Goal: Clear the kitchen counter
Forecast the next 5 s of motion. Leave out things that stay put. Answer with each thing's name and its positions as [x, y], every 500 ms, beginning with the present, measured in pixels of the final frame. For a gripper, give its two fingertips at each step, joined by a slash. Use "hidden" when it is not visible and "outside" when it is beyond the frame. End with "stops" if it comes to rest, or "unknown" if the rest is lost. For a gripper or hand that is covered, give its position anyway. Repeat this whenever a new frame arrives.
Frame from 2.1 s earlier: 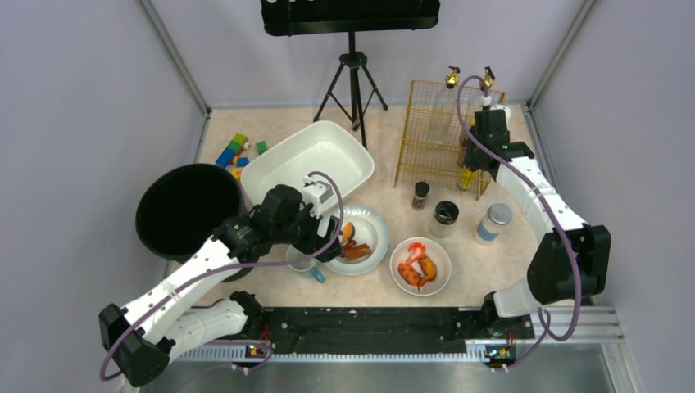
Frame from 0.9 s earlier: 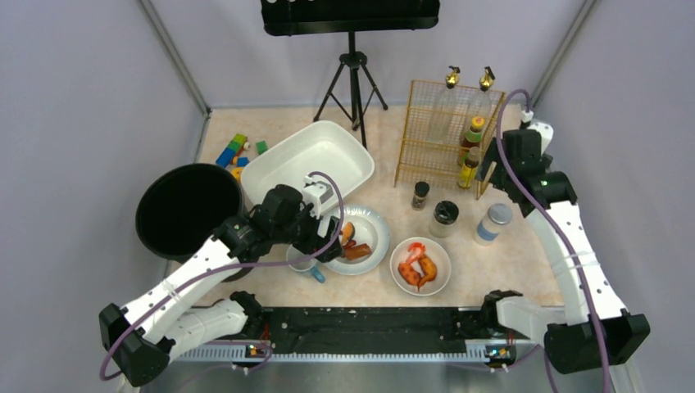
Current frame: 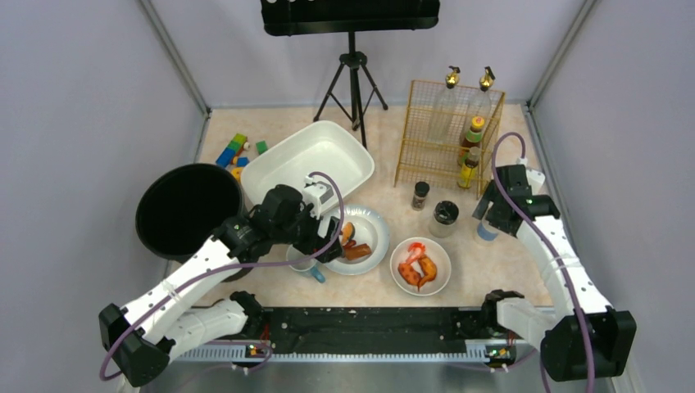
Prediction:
silver-lidded jar with blue label: [493, 224] [493, 224] [479, 182] [463, 134] [454, 124] [449, 135] [445, 144] stops
robot's right gripper: [485, 217]/[513, 231] [487, 218]/[506, 226] [499, 158]/[520, 166] [467, 111]/[488, 117] [452, 112]/[471, 116] [442, 132]/[461, 135] [440, 136]/[458, 139] [437, 131]/[458, 133] [435, 126]/[457, 129] [428, 152]/[452, 153] [431, 184]/[454, 182]

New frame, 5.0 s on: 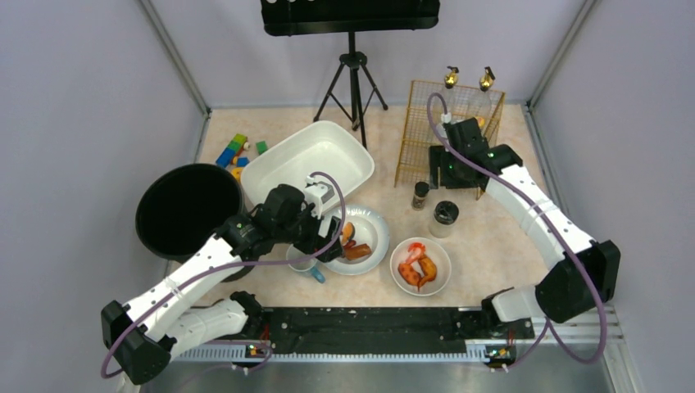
wide glass jar with black lid: [443, 219] [443, 219] [442, 219] [443, 207] [438, 169] [427, 128] [425, 122] [427, 120] [424, 127] [421, 147] [420, 147]
robot's right gripper: [432, 184]/[455, 183] [442, 201]/[457, 200] [444, 206]/[452, 206] [449, 205]/[450, 205] [446, 157]/[448, 157] [430, 105]/[432, 105] [431, 100]/[433, 100] [434, 96]/[436, 96] [429, 104]/[431, 105] [424, 128]/[426, 129] [411, 129]/[432, 130]

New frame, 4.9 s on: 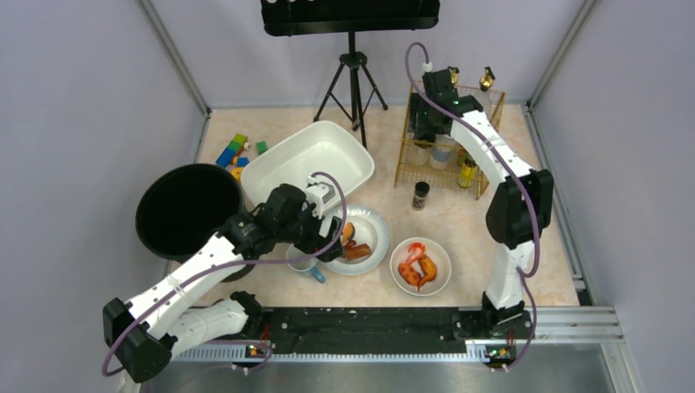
small pepper shaker with black cap: [420, 195] [420, 195] [420, 195] [420, 195] [420, 196] [425, 187] [437, 161] [440, 154] [433, 162] stops
robot's right gripper: [411, 130]/[431, 130] [417, 144]/[440, 144] [419, 193]/[444, 193] [409, 196]/[433, 197] [414, 189]/[426, 189] [415, 186]/[427, 186] [430, 153]/[444, 153] [440, 147]/[453, 148] [429, 158]/[441, 159] [424, 159]/[439, 160] [422, 161]/[443, 163]

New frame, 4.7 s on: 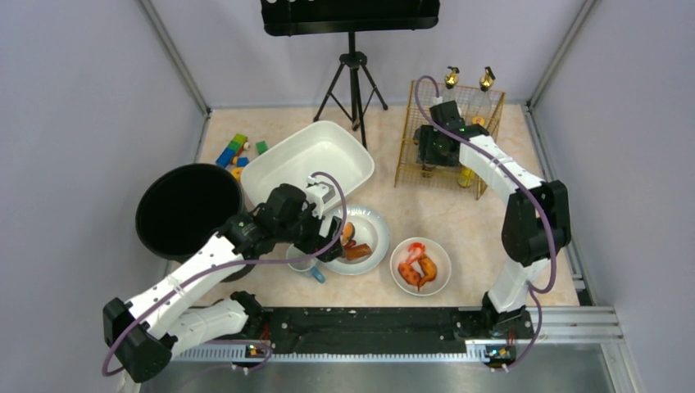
large white paper plate: [352, 240] [352, 240] [352, 240] [352, 240] [352, 240] [352, 240] [351, 240] [351, 241] [355, 238] [362, 233] [363, 222]
orange salmon slice: [347, 233] [347, 233] [347, 233] [347, 233] [347, 233] [347, 233] [347, 233] [347, 233] [353, 231] [362, 225] [362, 214]
brown meat piece: [358, 252] [358, 252] [358, 252] [358, 252] [358, 252] [358, 252] [357, 252] [356, 253] [361, 251] [367, 246] [366, 237]
small red sausage: [347, 246] [347, 246] [347, 246] [347, 246] [347, 246] [347, 247] [346, 248] [346, 248] [351, 246] [358, 241] [357, 231]
curled octopus tentacle: hidden hidden hidden [336, 239] [336, 239] [335, 239] [335, 239] [335, 240] [341, 237] [348, 231] [348, 219]
robot's left gripper: [319, 239]/[343, 252] [319, 240]/[344, 253] [318, 231]/[344, 243] [313, 208]/[342, 218] [309, 210]/[339, 219] [309, 213]/[338, 222] [308, 216]/[337, 225] [307, 218]/[337, 227] [305, 217]/[335, 226] [305, 216]/[334, 225] [305, 212]/[335, 220]
robot's right gripper: [422, 162]/[442, 163] [421, 153]/[445, 155] [403, 181]/[427, 178] [386, 209]/[405, 206] [376, 222]/[391, 220] [371, 233]/[382, 231] [369, 234]/[372, 234] [369, 235]/[372, 235] [379, 226]/[381, 226] [384, 225]/[386, 225] [385, 213]/[387, 214]

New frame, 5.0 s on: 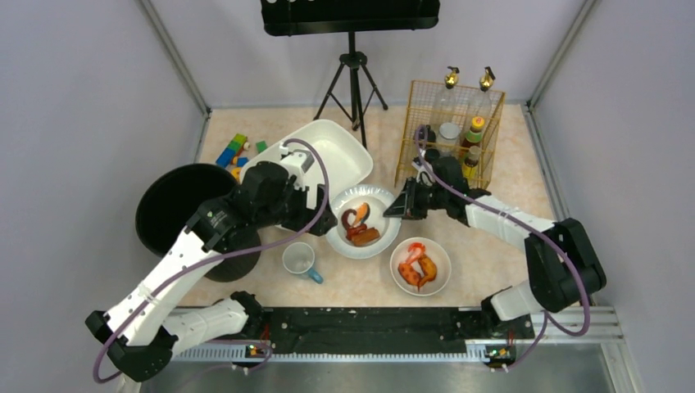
large white paper plate: [363, 221] [364, 211] [365, 202] [365, 202] [365, 201] [366, 202] [366, 204] [360, 204] [331, 187] [302, 170] [274, 166]
orange salmon slice: [362, 214] [362, 202] [362, 192] [362, 191] [363, 191] [364, 192] [366, 195] [360, 194] [331, 178] [302, 163] [274, 159]
brown meat piece: [366, 237] [366, 228] [366, 220] [367, 220] [367, 219] [368, 221] [365, 224] [360, 223] [334, 206] [308, 189] [284, 184]
small red sausage: [357, 231] [356, 221] [355, 212] [355, 212] [357, 211] [359, 211] [358, 213] [353, 213] [325, 197] [298, 181] [273, 178]
curled octopus tentacle: [347, 219] [347, 208] [346, 197] [345, 196] [346, 195] [348, 193] [349, 194] [344, 192] [315, 178] [285, 164] [258, 162]
robot's left gripper: [305, 212]/[335, 220] [303, 213]/[334, 217] [305, 221]/[334, 219] [313, 220]/[337, 214] [325, 216]/[342, 211] [336, 212]/[344, 209] [339, 210]/[343, 208] [334, 213]/[338, 211] [315, 211]/[318, 208] [283, 184]/[286, 181] [244, 176]/[248, 172]
robot's right gripper: [385, 214]/[387, 214] [388, 205]/[390, 205] [390, 194]/[391, 195] [391, 195]/[392, 195] [391, 194]/[393, 195] [392, 195]/[394, 195] [393, 201]/[394, 202] [391, 199]/[394, 202] [389, 195]/[396, 199] [390, 198]/[398, 201] [390, 209]/[398, 212]

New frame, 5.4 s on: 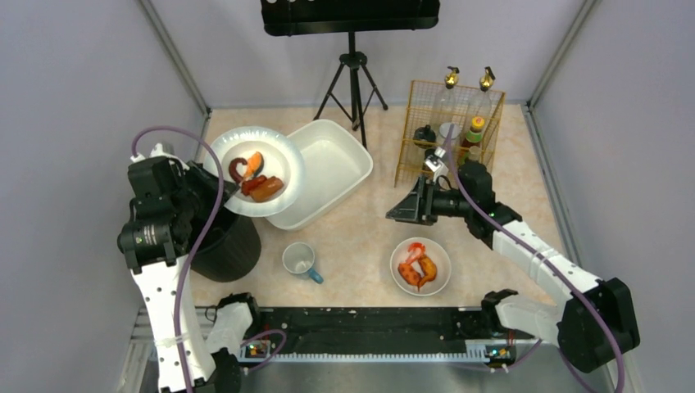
large white paper plate: [254, 172] [237, 170] [220, 169] [205, 174] [192, 190] [176, 194] [165, 204] [175, 207] [181, 203] hidden hidden
orange salmon slice: [254, 165] [236, 165] [223, 166] [208, 172] [193, 187] [176, 192] [166, 203] [179, 204] [188, 199] hidden hidden
brown meat piece: [266, 189] [250, 187] [237, 184] [225, 188] [213, 202] [198, 207] [188, 218] [195, 223] [200, 219] hidden hidden
small red sausage: [254, 183] [237, 183] [223, 181] [211, 186] [200, 201] [185, 206] [176, 216] [180, 223] hidden hidden hidden
curled octopus tentacle: [238, 169] [220, 169] [207, 170] [192, 178] [176, 193] [165, 194] hidden hidden hidden hidden hidden
robot's left gripper: [232, 189]/[236, 185] [215, 189]/[219, 184] [199, 191]/[202, 186] [191, 197]/[193, 192] [179, 216]/[182, 210] [156, 215]/[160, 209] [151, 235]/[155, 229] [147, 228]/[153, 223] [164, 199]/[171, 196] [142, 187]/[149, 185] [120, 154]/[129, 151]
robot's right gripper: [387, 215]/[395, 217] [381, 230]/[388, 231] [379, 232]/[386, 233] [376, 237]/[383, 238] [372, 247]/[379, 247] [371, 248]/[378, 248] [370, 250]/[377, 250] stops

